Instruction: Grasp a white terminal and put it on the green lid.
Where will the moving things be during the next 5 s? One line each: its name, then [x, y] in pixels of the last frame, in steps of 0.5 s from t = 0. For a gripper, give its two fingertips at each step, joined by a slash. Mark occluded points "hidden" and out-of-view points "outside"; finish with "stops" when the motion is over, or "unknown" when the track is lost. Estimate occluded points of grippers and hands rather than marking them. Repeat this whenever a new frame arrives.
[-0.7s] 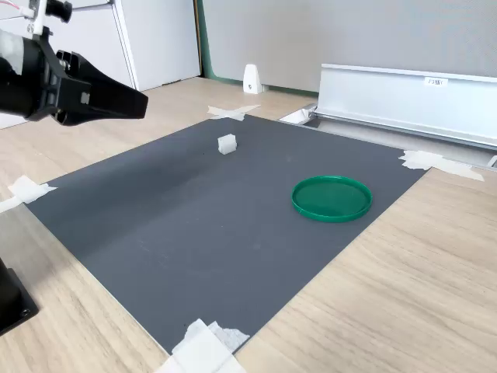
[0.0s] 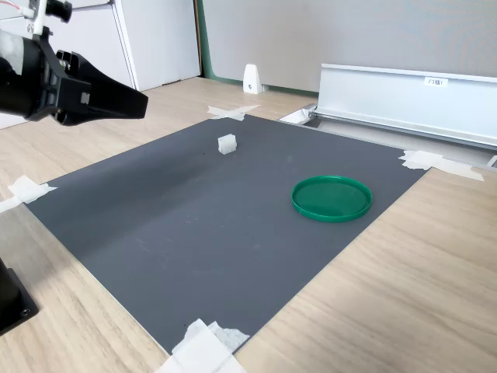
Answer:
gripper: [139, 104]/[139, 104] [139, 104]/[139, 104] [139, 104]/[139, 104] [143, 119]/[143, 119] [154, 79]/[154, 79] [214, 62]/[214, 62] [252, 94]/[258, 95] [200, 98]/[246, 107] [195, 116]/[238, 124] [206, 138]/[246, 147] [213, 140]/[237, 146]

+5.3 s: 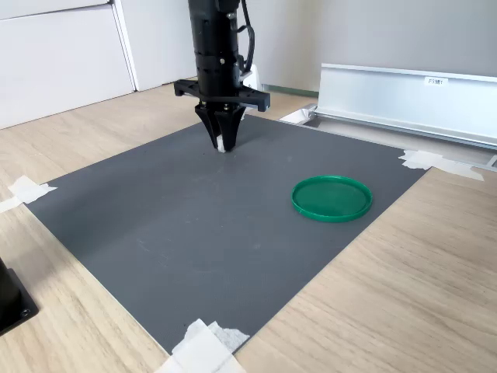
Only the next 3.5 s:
white terminal block: [224, 143] [278, 123] [326, 176] [335, 189] stops
gripper: [222, 143]/[227, 145] [272, 121]/[279, 123] [325, 175]/[333, 178] [316, 182]/[354, 195] [295, 56]/[334, 53] [176, 18]/[176, 18] [149, 136]/[149, 136] unknown

